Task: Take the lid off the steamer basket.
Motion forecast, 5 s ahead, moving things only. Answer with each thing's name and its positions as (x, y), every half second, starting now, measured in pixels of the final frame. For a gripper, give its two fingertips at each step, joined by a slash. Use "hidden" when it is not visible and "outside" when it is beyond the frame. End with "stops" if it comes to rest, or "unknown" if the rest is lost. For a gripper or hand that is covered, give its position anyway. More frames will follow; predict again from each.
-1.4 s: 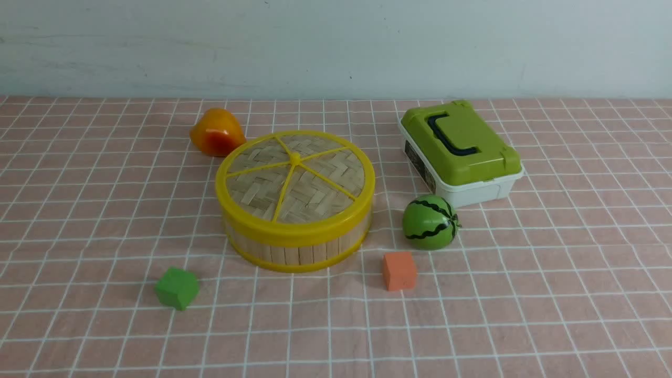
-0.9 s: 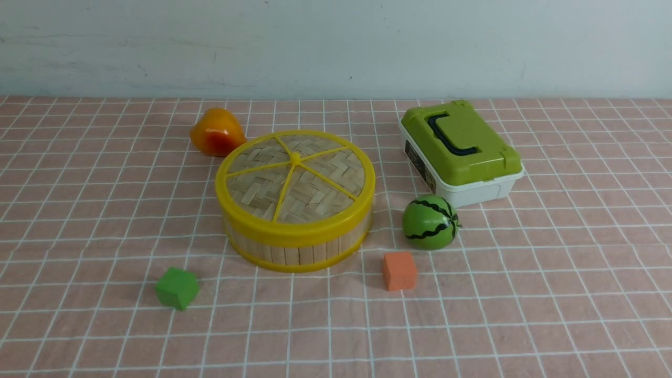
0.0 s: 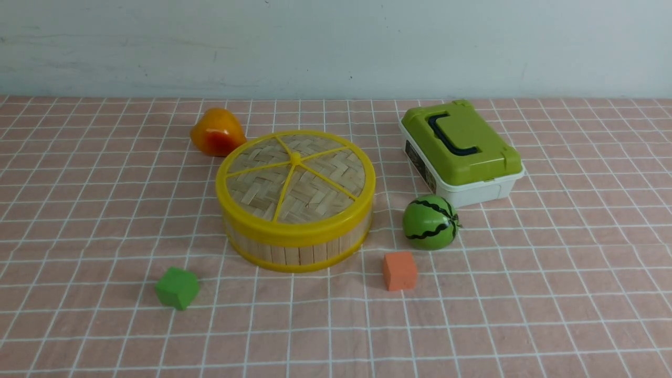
yellow-rimmed woven steamer lid: (296, 184) (296, 184) (296, 184) (296, 184) (296, 184) (296, 184) (299, 185) (299, 177) (275, 152) (160, 169) (134, 206)
robot's left gripper: outside outside outside (98, 155)/(105, 154) (261, 155)/(269, 155) (274, 132)/(302, 139) (292, 153)/(318, 164) (298, 153)/(306, 156) (280, 88)/(289, 90) (122, 83)/(132, 84) (133, 181)/(142, 180)

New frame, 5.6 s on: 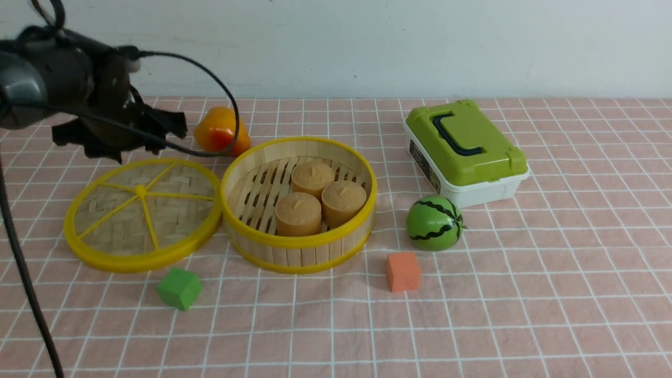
robot's left gripper: (121, 153)/(155, 149) (89, 5)/(89, 5) outside outside (35, 354)/(35, 354) (31, 353)/(32, 353) outside outside stops

